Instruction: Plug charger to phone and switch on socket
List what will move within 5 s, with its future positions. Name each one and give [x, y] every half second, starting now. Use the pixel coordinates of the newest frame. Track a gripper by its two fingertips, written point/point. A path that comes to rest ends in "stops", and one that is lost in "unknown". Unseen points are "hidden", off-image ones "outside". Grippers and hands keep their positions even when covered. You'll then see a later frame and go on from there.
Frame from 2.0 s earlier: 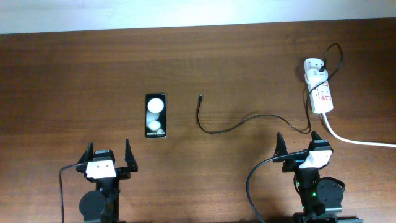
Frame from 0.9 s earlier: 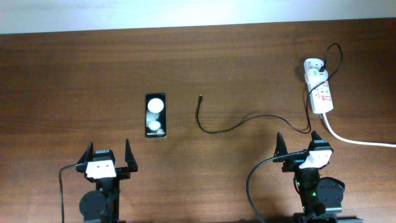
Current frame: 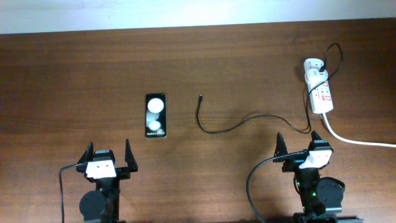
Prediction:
robot's left gripper: [92, 144]/[126, 140] [98, 138]/[132, 138] [101, 101]/[134, 103] [132, 89]/[162, 95] [138, 102]/[166, 102] [142, 114]/[169, 114] [142, 113]/[169, 112] [143, 117]/[169, 115] [144, 116]/[168, 114] stops

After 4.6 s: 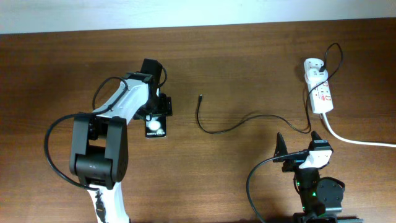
black Galaxy phone: [156, 115] [156, 115] [156, 116] [158, 120] [159, 113] [160, 107] [163, 106] [169, 109] [179, 102] [185, 101] [192, 98]
robot's left gripper: [145, 116]/[167, 114] [146, 116]/[166, 114] [147, 118]/[167, 115] [149, 121]/[168, 118] [150, 111]/[169, 108] [151, 109]/[171, 105] [153, 107]/[173, 103] [161, 109]/[180, 103] [172, 105]/[188, 94] [180, 105]/[193, 90] [189, 103]/[198, 85]

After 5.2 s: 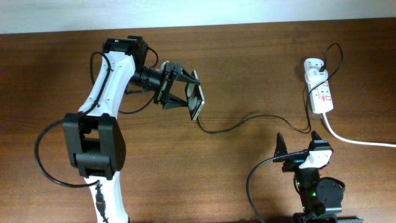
black Galaxy phone: [195, 96] [196, 93] [181, 87] [178, 84] [178, 84] [177, 84] [167, 82] [166, 86] [168, 91] [168, 93] [168, 94]
robot's left gripper: [190, 103]/[199, 83] [193, 101]/[199, 79] [174, 93]/[178, 70] [175, 93]/[178, 70] [175, 95]/[178, 71] [175, 94]/[178, 71] [162, 93]/[165, 70] [162, 95]/[165, 73] [166, 102]/[169, 80] stops

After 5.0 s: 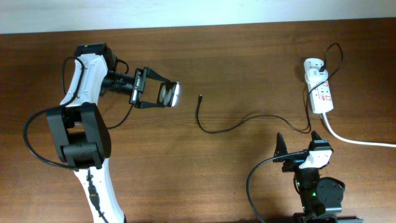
robot's right gripper: [279, 134]/[311, 132] [279, 134]/[311, 132] [279, 134]/[311, 132] [279, 134]/[311, 132] [278, 135]/[310, 133] [278, 135]/[310, 132] [277, 134]/[310, 128] [274, 124]/[307, 115] [270, 115]/[300, 109] [267, 111]/[295, 104] [258, 106]/[280, 104]

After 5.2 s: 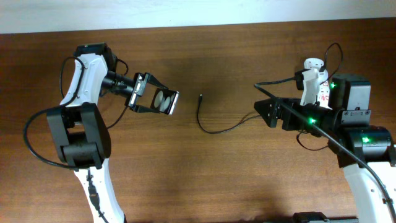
black Galaxy phone: [165, 101] [168, 103] [171, 105] [170, 105] [175, 107] [184, 109] [184, 116] [205, 106] [230, 96] [240, 96] [247, 99]
robot's left gripper: [161, 110]/[167, 90] [170, 110]/[179, 91] [166, 113]/[175, 95] [166, 114]/[175, 96] [171, 115]/[180, 96] [179, 117]/[189, 100] [184, 105]/[185, 104] [176, 113]/[191, 93] [183, 100]/[198, 88] [186, 91]/[197, 78] [187, 88]/[196, 75]
robot's right gripper: [256, 105]/[278, 105] [255, 105]/[277, 105] [212, 102]/[234, 105] [182, 104]/[201, 110] [183, 104]/[196, 109] [183, 107]/[190, 109] [185, 113]/[185, 113] [213, 104]/[213, 104] [234, 93]/[234, 93] [247, 94]/[247, 94] [255, 100]/[255, 100]

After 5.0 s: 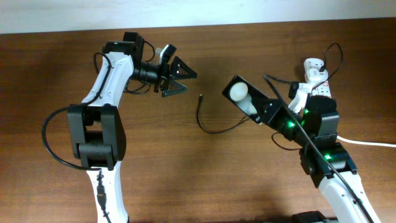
black Galaxy phone: [247, 99] [227, 82] [224, 77] [225, 69] [226, 63] [226, 62] [221, 62] [210, 66] [186, 63] [162, 61] [138, 59]
robot's left gripper: [187, 88]/[196, 75] [189, 86]/[196, 72] [192, 83]/[198, 69] [203, 73]/[208, 59] [219, 63]/[222, 53] [224, 59]/[225, 56] [224, 57]/[224, 56] [210, 63]/[210, 62] [176, 62]/[176, 62] [158, 57]/[157, 56] [138, 56]/[138, 55]
robot's right gripper: [255, 100]/[255, 100] [234, 85]/[234, 85] [231, 81]/[231, 81] [229, 69]/[229, 69] [230, 67]/[230, 67] [230, 66]/[229, 67] [229, 63]/[228, 70] [220, 63]/[224, 86] [210, 122]/[231, 133] [216, 141]/[232, 143] [202, 105]/[217, 105]

